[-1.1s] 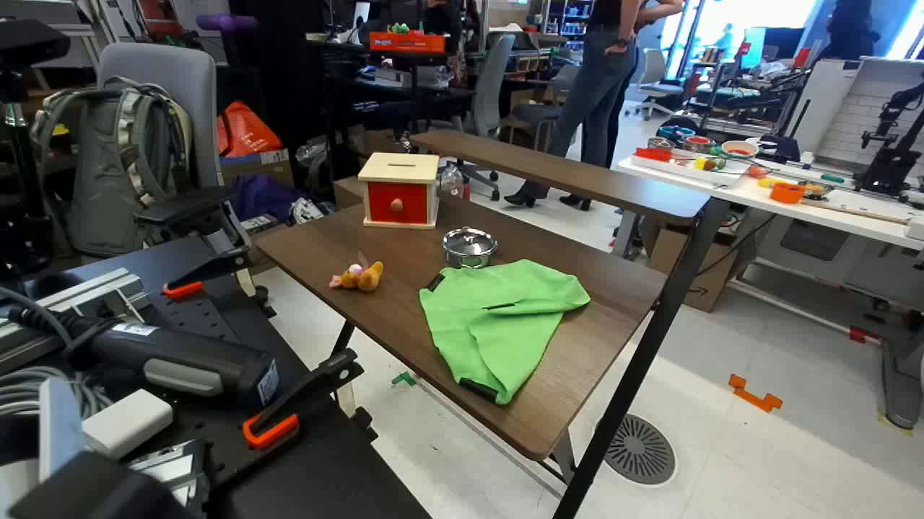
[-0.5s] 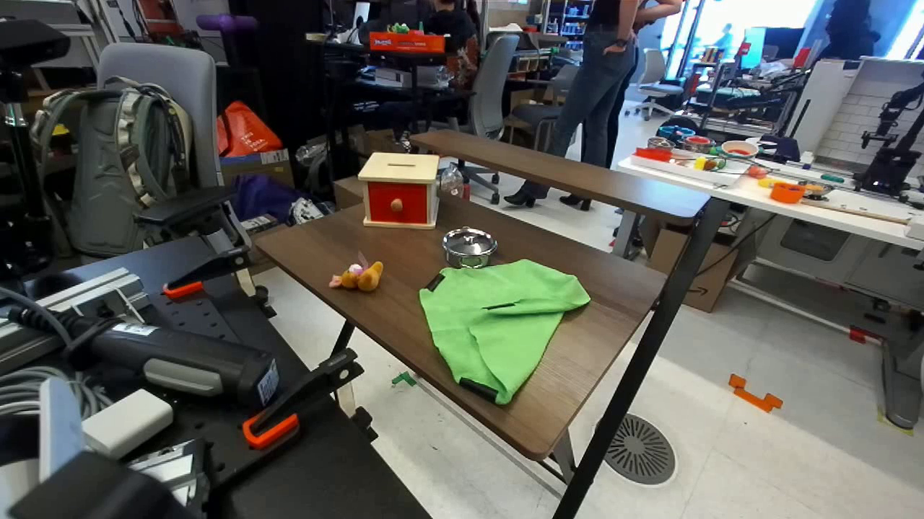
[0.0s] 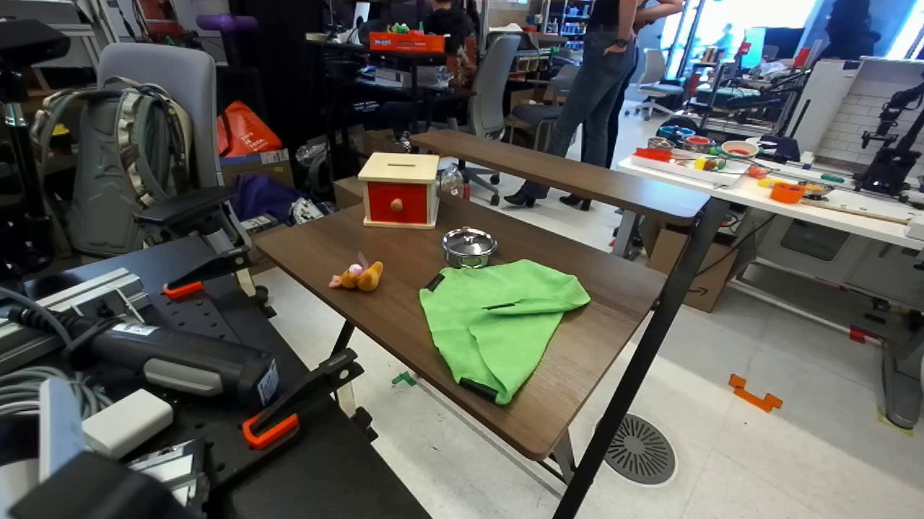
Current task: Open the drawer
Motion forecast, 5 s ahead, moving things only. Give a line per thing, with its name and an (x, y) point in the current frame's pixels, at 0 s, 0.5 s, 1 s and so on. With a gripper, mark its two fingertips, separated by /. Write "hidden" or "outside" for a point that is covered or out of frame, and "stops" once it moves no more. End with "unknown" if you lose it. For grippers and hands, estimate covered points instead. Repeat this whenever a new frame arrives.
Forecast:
gripper: outside (234, 14)/(215, 32) (329, 131)/(297, 117) (347, 195)/(314, 168) (350, 198)/(317, 170) (369, 211)/(330, 189) (387, 218)/(342, 205) (403, 221)/(357, 214) (410, 223)/(367, 217) (412, 211)/(371, 206) (412, 213)/(377, 208)

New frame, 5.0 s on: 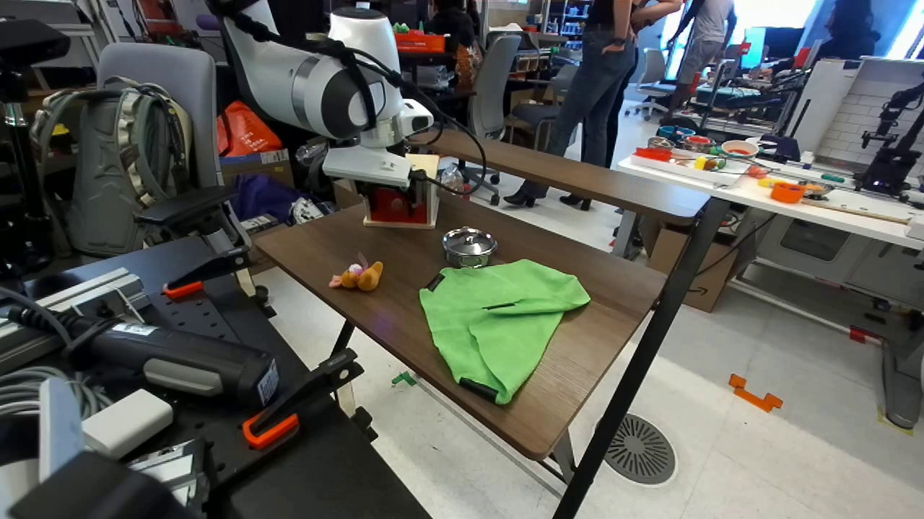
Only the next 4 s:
red wooden drawer with knob: (399, 198) (399, 198) (399, 198) (398, 199) (397, 203) (395, 208) (394, 213) stops
gripper: (412, 213)/(377, 208) (405, 214)/(393, 212) (405, 214)/(393, 212) (403, 215)/(392, 213) (401, 220)/(389, 217) (398, 225)/(386, 222) (396, 228)/(383, 225) (394, 232)/(382, 229) (398, 238)/(370, 231)

